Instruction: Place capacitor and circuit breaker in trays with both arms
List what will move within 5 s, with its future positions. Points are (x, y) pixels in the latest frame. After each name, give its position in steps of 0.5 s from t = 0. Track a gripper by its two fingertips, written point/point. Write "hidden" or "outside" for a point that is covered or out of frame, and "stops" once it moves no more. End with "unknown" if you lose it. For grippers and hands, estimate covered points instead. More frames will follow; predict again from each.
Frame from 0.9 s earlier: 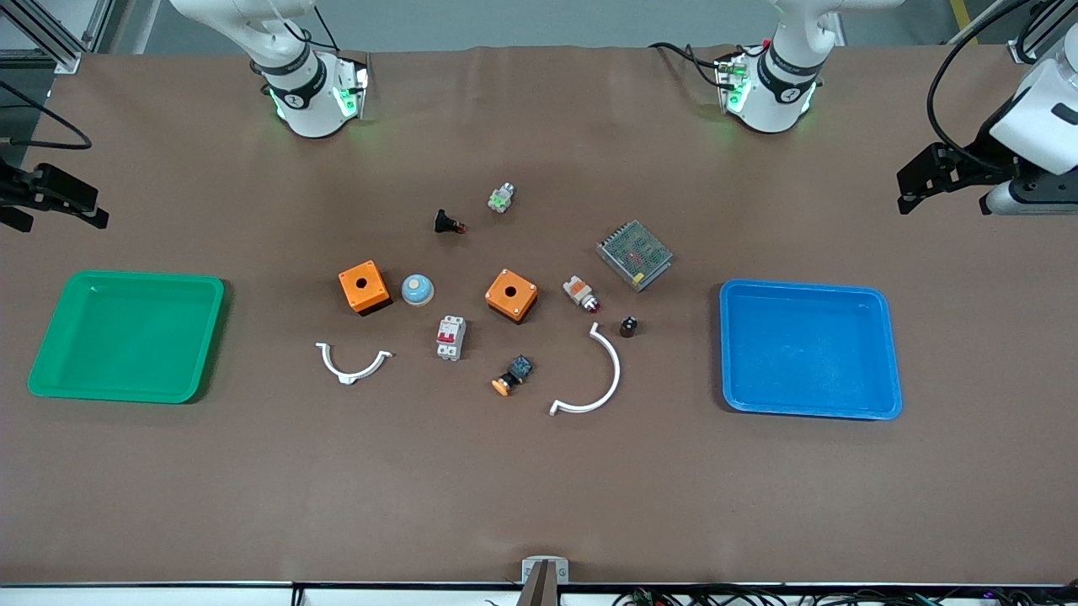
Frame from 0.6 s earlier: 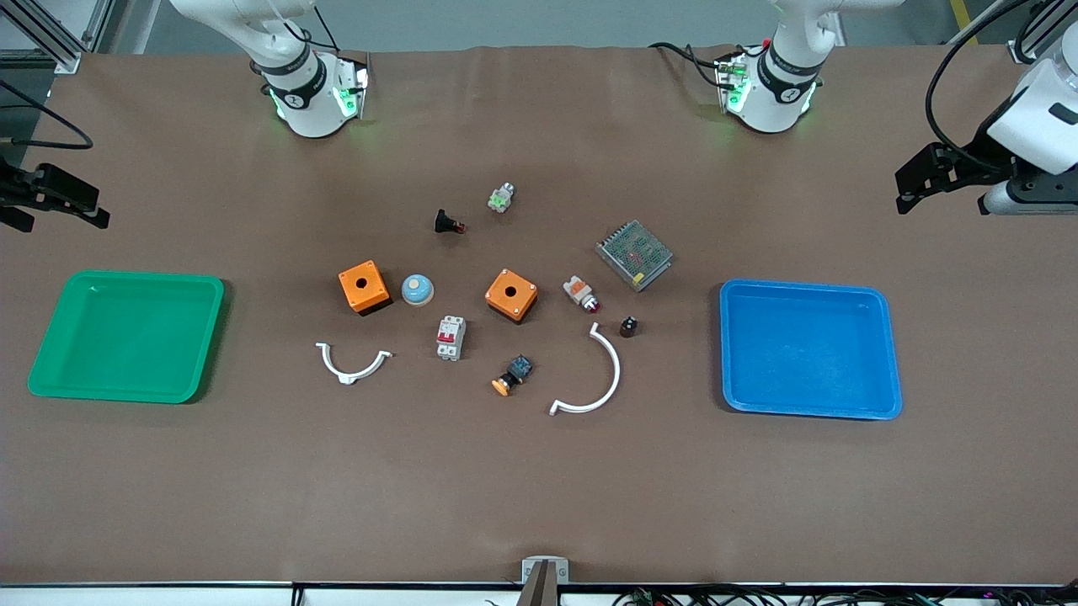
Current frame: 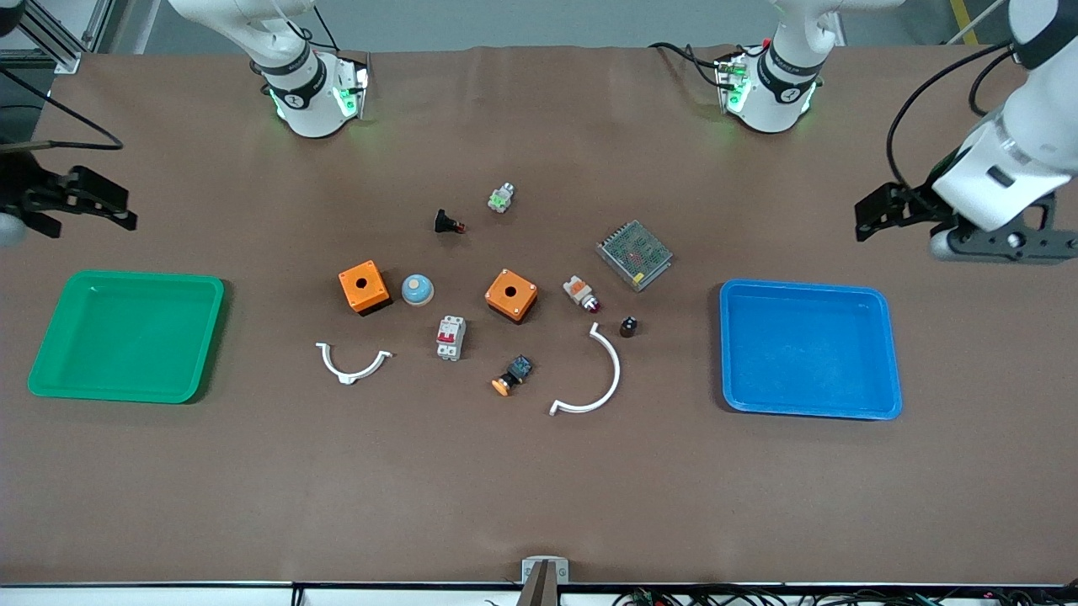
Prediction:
white circuit breaker with red switches: (450, 338) (450, 338) (450, 338) (450, 338) (450, 338) (450, 338) (450, 338) (450, 338) (431, 335) (348, 331) (202, 340)
small black capacitor: (628, 327) (628, 327) (628, 327) (628, 327) hidden hidden hidden hidden hidden hidden (677, 350)
robot's left gripper: (860, 237)/(928, 240) (765, 289)/(826, 291) (683, 322)/(736, 320) (630, 332)/(673, 326) (627, 330)/(664, 323) (617, 327)/(649, 319) (612, 325)/(640, 316) (615, 327)/(640, 319) (618, 329)/(640, 322) (622, 330)/(637, 326) (665, 350)/(681, 343)
robot's right gripper: (64, 232)/(133, 224) (170, 285)/(236, 268) (289, 290)/(348, 276) (371, 323)/(423, 315) (402, 331)/(450, 330) (420, 337)/(465, 337) (423, 341)/(460, 342) (435, 342)/(455, 342) (428, 342)/(448, 343) (334, 336)/(357, 339) (175, 344)/(199, 344)

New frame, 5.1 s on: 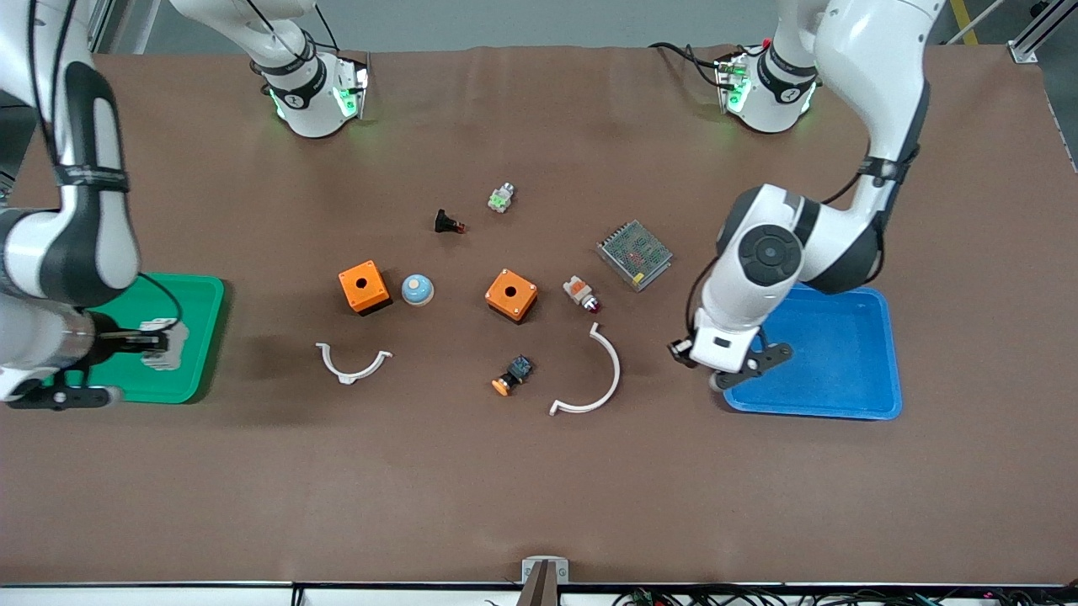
white circuit breaker with red switches: (163, 343) (96, 345) (108, 344) (123, 344) stops
small black capacitor: (677, 350) (764, 371) (793, 361) hidden hidden hidden (793, 353) stops
robot's left gripper: (687, 358)/(703, 351) (771, 376)/(786, 367) (803, 358)/(818, 350) (799, 358)/(813, 350) (787, 362)/(810, 350) (805, 385)/(849, 363) (864, 356)/(922, 333) (883, 304)/(951, 287) (896, 245)/(971, 232) (901, 221)/(972, 211) (901, 201)/(971, 191)
robot's right gripper: (142, 345)/(166, 345) (68, 346)/(92, 346) (86, 341)/(107, 342) (110, 343)/(129, 344) (102, 333)/(136, 335) (41, 294)/(95, 293) (49, 242)/(109, 241) (73, 242)/(134, 239) (56, 250)/(122, 246) (32, 250)/(101, 248) (28, 251)/(98, 248)

